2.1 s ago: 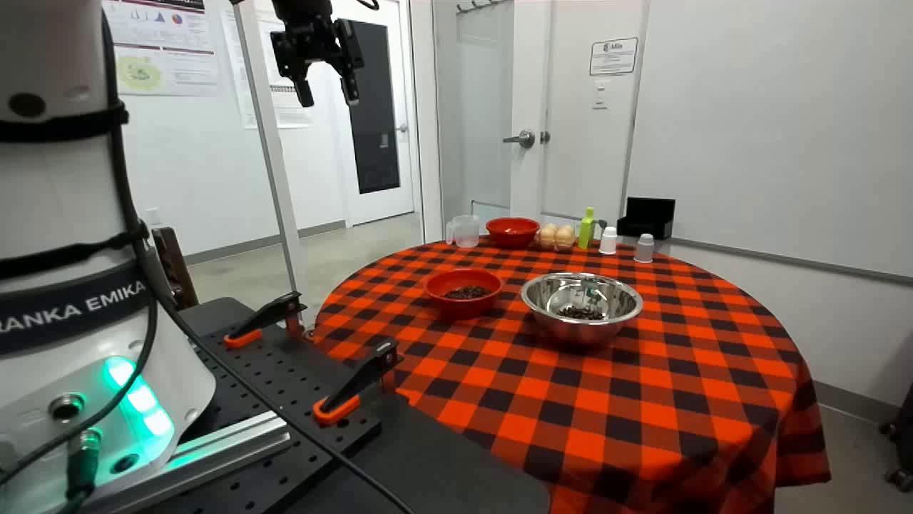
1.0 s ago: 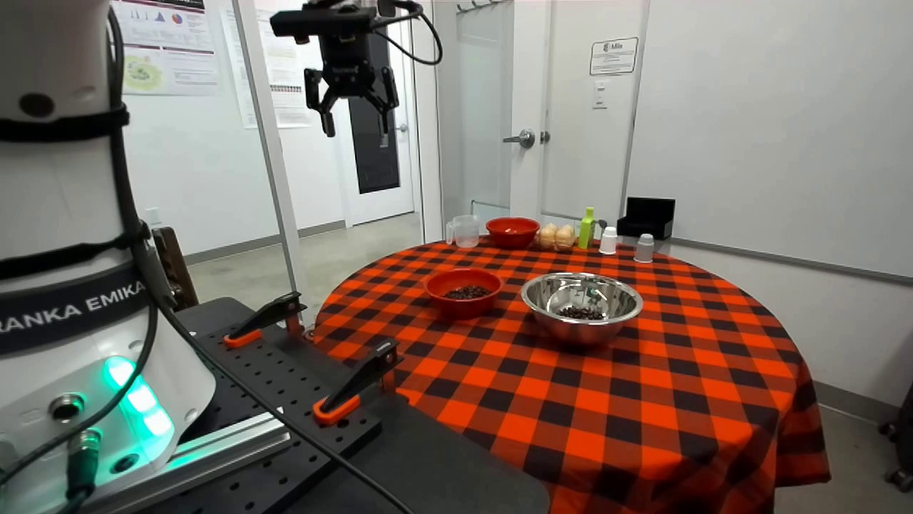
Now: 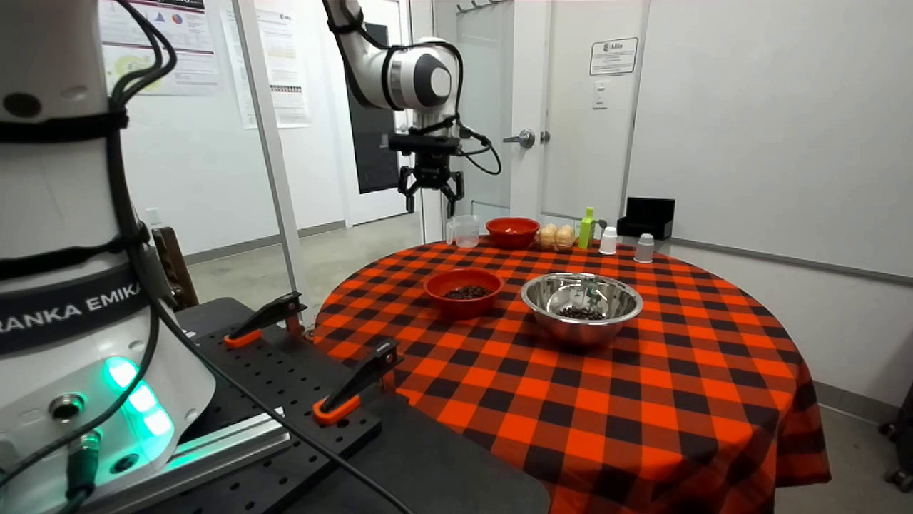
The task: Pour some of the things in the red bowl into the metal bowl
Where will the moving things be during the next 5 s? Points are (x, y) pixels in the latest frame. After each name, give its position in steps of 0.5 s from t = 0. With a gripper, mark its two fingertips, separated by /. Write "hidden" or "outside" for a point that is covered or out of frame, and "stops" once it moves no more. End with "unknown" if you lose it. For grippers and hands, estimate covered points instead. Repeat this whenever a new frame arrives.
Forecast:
red plastic bowl: (464, 293) (464, 293) (464, 293) (464, 293) (464, 293) (461, 291) (459, 285) (467, 280) (475, 274) (482, 262) (485, 238)
pile of dark beans: (466, 293) (466, 293) (466, 293) (466, 293) (466, 293) (465, 291) (462, 287) (469, 281) (475, 275) (481, 264) (484, 241)
gripper: (449, 216)/(413, 213) (470, 238)/(437, 235) (462, 231)/(430, 229) (481, 252)/(451, 248) (471, 272)/(441, 266) (453, 280)/(431, 274) (445, 278)/(439, 276) (448, 272)/(444, 271) (452, 263)/(450, 263) (456, 257)/(453, 257) (465, 231)/(463, 231)

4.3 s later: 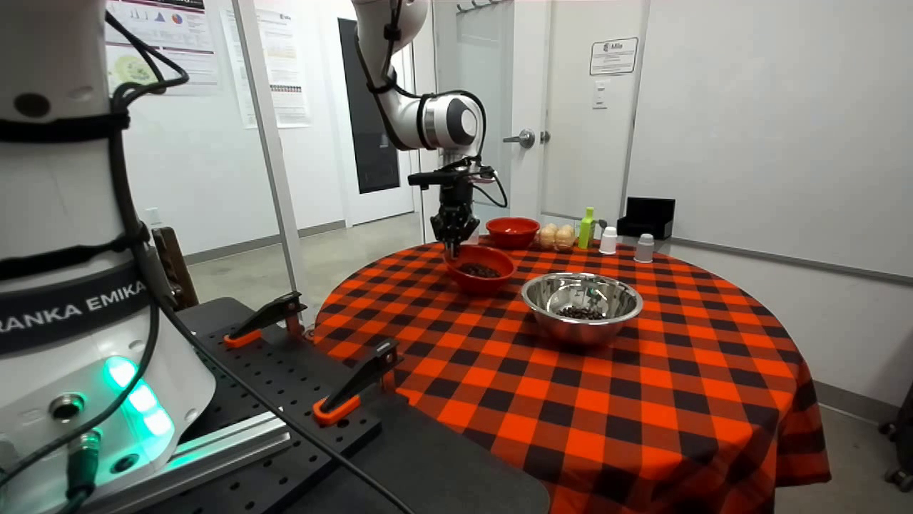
red plastic bowl: (481, 270) (484, 246) (487, 223) (501, 204) (535, 195) (555, 187) (551, 191) (549, 202) (546, 213) (542, 218) (536, 210)
pile of dark beans: (479, 271) (483, 248) (487, 225) (500, 207) (533, 200) (553, 196) (551, 204) (549, 219) (546, 233) (542, 241) (538, 237)
gripper: (454, 259)/(452, 259) (462, 244)/(460, 244) (463, 207)/(460, 207) (459, 202)/(457, 202) (489, 193)/(486, 193) (523, 174)/(519, 173) (517, 173)/(514, 172) (522, 187)/(519, 185) (520, 200)/(517, 198) (511, 197)/(508, 194) (506, 187)/(503, 185)

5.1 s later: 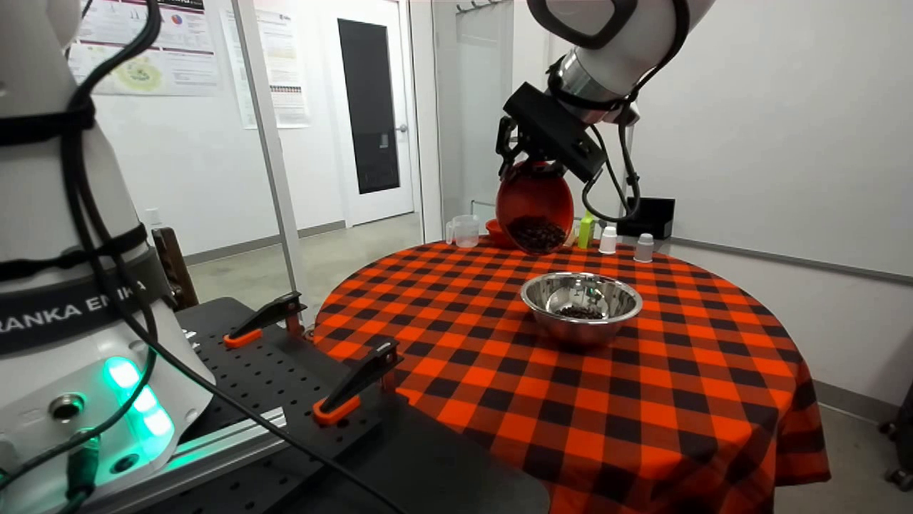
red plastic bowl: (535, 208) (537, 209) (539, 209) (538, 206) (525, 185) (519, 174) (499, 182) (476, 207) (494, 237) (517, 252) (520, 261)
pile of dark beans: (536, 236) (539, 239) (543, 243) (549, 254) (570, 295) (578, 311) stops
gripper: (505, 186)/(502, 183) (500, 177)/(497, 175) (500, 174)/(497, 171) (512, 196)/(508, 193) (499, 174)/(495, 172) (487, 158)/(483, 157) (469, 168)/(466, 167) (441, 196)/(438, 196) (461, 234)/(458, 235) (489, 248)/(486, 248) (493, 255)/(490, 256)

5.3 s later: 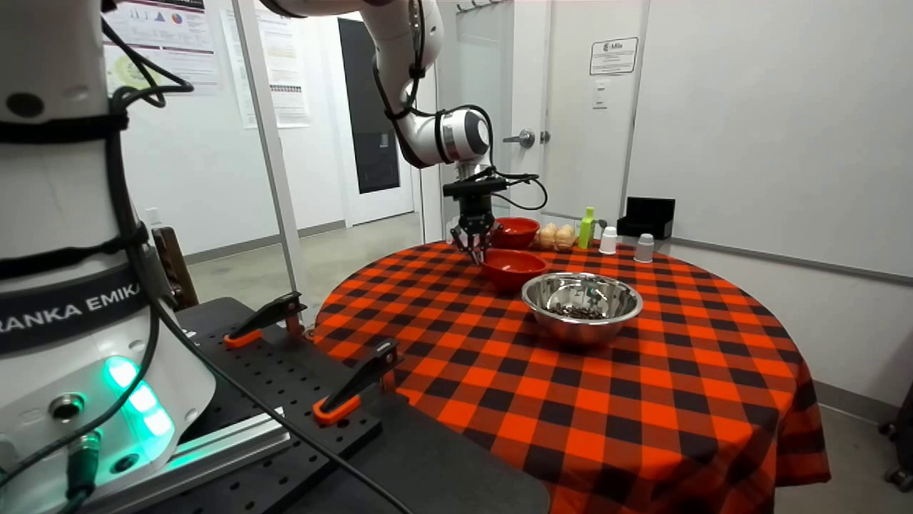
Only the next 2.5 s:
red plastic bowl: (512, 271) (494, 271) (478, 270) stops
gripper: (483, 267)/(480, 267) (475, 274)/(459, 274) (463, 256)/(432, 252) (479, 217)/(444, 214) (464, 196)/(426, 193) (456, 183)/(417, 181)

